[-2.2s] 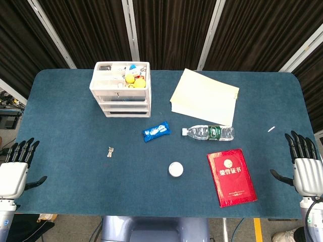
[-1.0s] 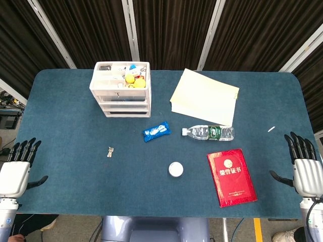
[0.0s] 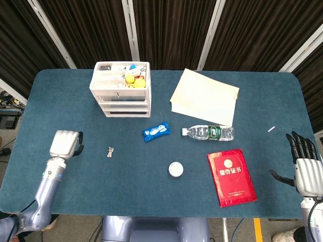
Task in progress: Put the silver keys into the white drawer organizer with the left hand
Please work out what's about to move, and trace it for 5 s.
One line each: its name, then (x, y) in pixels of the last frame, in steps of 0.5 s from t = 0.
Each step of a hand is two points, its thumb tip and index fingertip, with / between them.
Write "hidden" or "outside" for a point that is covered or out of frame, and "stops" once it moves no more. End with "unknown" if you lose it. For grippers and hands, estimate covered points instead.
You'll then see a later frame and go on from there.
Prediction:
silver keys: (110, 152) (110, 152) (110, 152) (110, 152) (110, 152) (110, 152) (110, 152) (111, 151) (113, 144) (114, 128) (116, 115)
left hand: (83, 146)/(81, 143) (97, 147)/(97, 144) (106, 148)/(106, 145) (110, 149)/(110, 146) (109, 149)/(109, 146) (110, 149)/(110, 146) (111, 148)/(111, 146) (112, 147)/(111, 145) (113, 141)/(113, 139) (114, 126)/(115, 123) (116, 113)/(117, 110)

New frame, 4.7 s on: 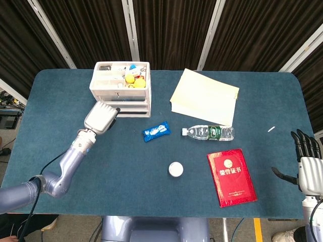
silver keys: (115, 121) (117, 111) (122, 105) (120, 104) (118, 103) (119, 102) (120, 102) (120, 101) stops
left hand: (115, 120)/(116, 116) (117, 109)/(118, 105) (123, 103)/(122, 100) (121, 101)/(121, 98) (119, 100)/(118, 98) (119, 99)/(119, 97) (120, 98)/(120, 96) stops

